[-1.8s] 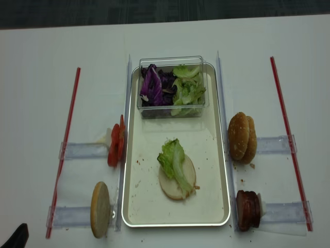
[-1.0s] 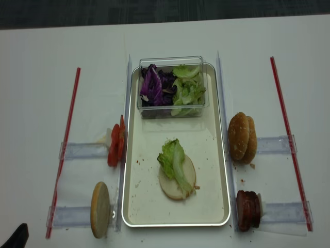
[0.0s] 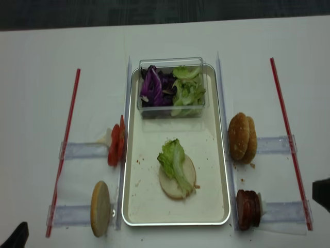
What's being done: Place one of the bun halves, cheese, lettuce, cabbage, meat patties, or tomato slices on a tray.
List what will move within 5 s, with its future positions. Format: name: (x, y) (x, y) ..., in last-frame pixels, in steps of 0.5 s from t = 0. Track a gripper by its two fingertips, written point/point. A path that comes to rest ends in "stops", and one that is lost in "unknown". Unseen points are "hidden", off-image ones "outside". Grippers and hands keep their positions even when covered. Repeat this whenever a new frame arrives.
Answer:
right gripper: outside (303, 166)/(329, 170) (283, 173)/(316, 177) (263, 180)/(302, 184) (249, 184)/(290, 186) (239, 185)/(279, 187) (232, 191)/(271, 191) (225, 196)/(262, 195) (221, 202)/(256, 200) (223, 206)/(255, 203) (224, 207)/(254, 204)

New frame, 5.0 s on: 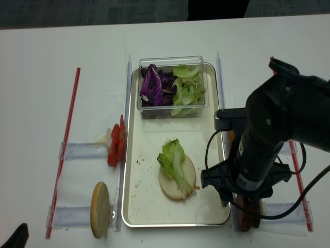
round meat patty slice: (241, 211) (241, 211) (241, 211) (241, 211) (241, 211) (241, 208) (240, 205) (239, 202) (218, 186) (186, 189) (165, 176)
right gripper: (224, 207)/(254, 204) (226, 207)/(254, 205) (229, 208)/(251, 206) (237, 208)/(245, 207) (238, 208)/(245, 207) (238, 204)/(244, 203) (237, 200)/(244, 199) (237, 196)/(243, 195) (216, 180)/(222, 180) (184, 184)/(189, 186) (165, 170)/(169, 173)

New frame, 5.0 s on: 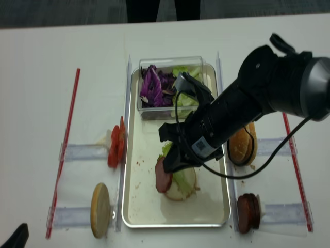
round meat patty slice: (164, 175) (166, 172) (167, 170) (168, 169) (169, 170) (170, 170) stops
right gripper: (164, 168)/(168, 172) (166, 166)/(170, 170) (168, 164)/(172, 167) (170, 162)/(173, 166) (170, 163)/(173, 166) (170, 163)/(179, 167) (178, 156)/(190, 159) (190, 138)/(210, 137) (200, 115)/(226, 112) (208, 97)/(236, 92) (228, 82)/(257, 78)

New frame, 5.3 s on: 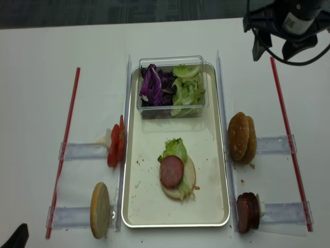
right gripper: (255, 61)/(286, 60) (269, 57)/(299, 56) (283, 79)/(313, 78) outside outside outside outside outside outside outside outside

